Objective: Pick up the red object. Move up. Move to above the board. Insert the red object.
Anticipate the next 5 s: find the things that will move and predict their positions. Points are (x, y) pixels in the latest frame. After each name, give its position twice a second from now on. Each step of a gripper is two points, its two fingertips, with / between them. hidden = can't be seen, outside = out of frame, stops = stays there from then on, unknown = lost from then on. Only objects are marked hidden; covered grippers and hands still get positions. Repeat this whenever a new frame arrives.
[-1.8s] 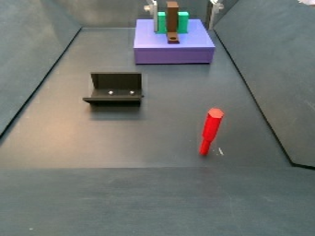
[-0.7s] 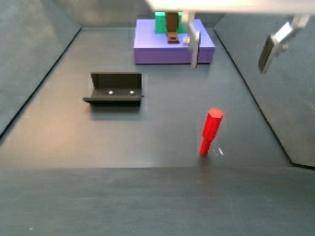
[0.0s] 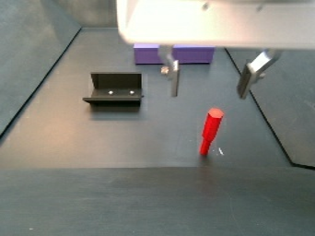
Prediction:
red hexagonal peg: (211, 130) (211, 130) (211, 130) (211, 130) (211, 130) (211, 130) (217, 130) (216, 128) (216, 121) (221, 98) (239, 52)
gripper: (174, 92)/(236, 95) (178, 106)/(236, 109) (183, 112)/(238, 114) (186, 118)/(239, 120) (189, 128)/(239, 130) (191, 126)/(242, 127) (205, 125)/(227, 126) (203, 122)/(226, 122) (202, 121)/(225, 121) (203, 105)/(228, 106) (221, 40)/(253, 41)

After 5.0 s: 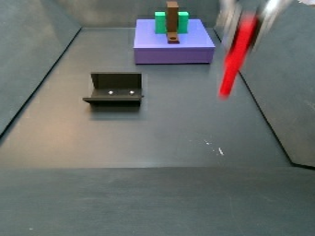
red hexagonal peg: (239, 52) (253, 0) (205, 1) hidden hidden hidden hidden (174, 11) (174, 13) (174, 16) (174, 19)
gripper: (221, 40)/(253, 41) outside outside outside outside outside outside outside (166, 9)/(180, 9) (166, 9)/(180, 9) (166, 13)/(180, 13)

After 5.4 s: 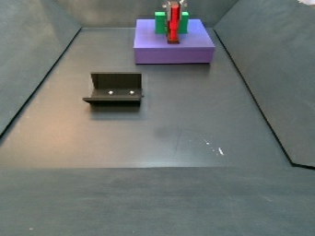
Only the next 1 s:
red hexagonal peg: (174, 24) (174, 30) (172, 32)
gripper: (166, 18)/(180, 17) (166, 24)/(179, 23) (165, 27)/(177, 26)

